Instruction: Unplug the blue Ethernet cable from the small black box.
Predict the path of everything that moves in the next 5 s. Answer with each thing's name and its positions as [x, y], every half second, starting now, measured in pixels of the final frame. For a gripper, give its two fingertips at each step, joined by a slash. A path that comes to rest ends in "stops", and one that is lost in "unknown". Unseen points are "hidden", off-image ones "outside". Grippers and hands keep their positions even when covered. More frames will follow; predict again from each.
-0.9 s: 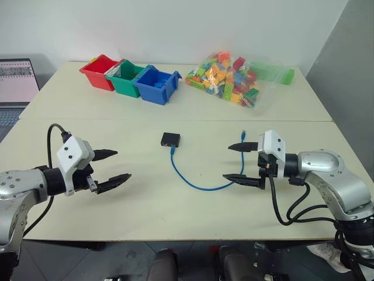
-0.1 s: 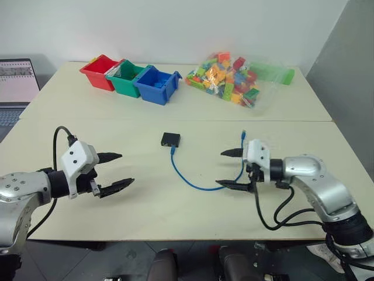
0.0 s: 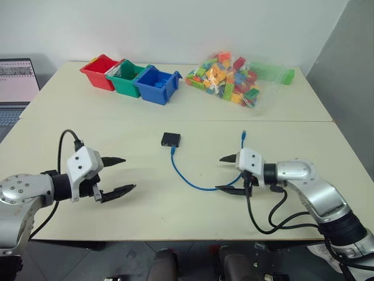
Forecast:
small black box: [171, 140] [171, 140] [177, 145] [195, 157] [193, 156] [193, 156] [192, 156] [186, 158] [179, 158] [173, 158] [174, 166]
blue Ethernet cable: [210, 167] [210, 167] [226, 164] [256, 162] [252, 162] [252, 162] [252, 162] [247, 156] [242, 154] [238, 153] [241, 156]
left gripper: [126, 160]/[136, 185] [127, 163]/[137, 189] [131, 164]/[139, 190] [137, 164]/[144, 189] [141, 165]/[148, 190] [141, 166]/[148, 190] [143, 164]/[150, 188] [157, 157]/[164, 171] [167, 155]/[172, 163] [173, 156]/[176, 159] [175, 163]/[177, 166]
right gripper: [219, 160]/[215, 187] [206, 171]/[203, 188] [221, 176]/[220, 185] [259, 180]/[259, 182] [238, 166]/[238, 181] [216, 157]/[207, 169] [209, 160]/[205, 164] [203, 154]/[203, 157] [198, 150]/[198, 153] [193, 148]/[193, 152] [193, 145]/[193, 162]

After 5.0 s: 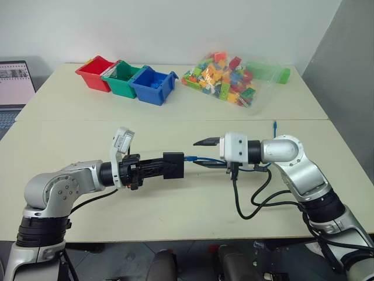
small black box: [174, 166] [174, 166] [172, 166] [172, 166] [171, 167] [167, 171] [161, 160] [142, 136] [119, 132] [116, 136] [116, 136]
blue Ethernet cable: [241, 156] [241, 156] [240, 156] [240, 156] [240, 157] [245, 159] [266, 152] [272, 150] stops
left gripper: [175, 163]/[177, 166] [175, 163]/[177, 167] [173, 163]/[175, 167] [173, 164]/[175, 167] [172, 164]/[175, 167] [168, 168]/[170, 172] [163, 157]/[165, 161] [143, 134]/[147, 137] [116, 130]/[124, 133] [109, 136]/[126, 139] [91, 143]/[114, 149]
right gripper: [193, 145]/[193, 162] [196, 153]/[193, 164] [187, 155]/[185, 165] [186, 154]/[183, 163] [184, 158]/[183, 162] [196, 159]/[195, 162] [223, 138]/[221, 141] [229, 124]/[218, 137] [201, 133]/[194, 155] [200, 133]/[194, 156] [210, 138]/[202, 158]

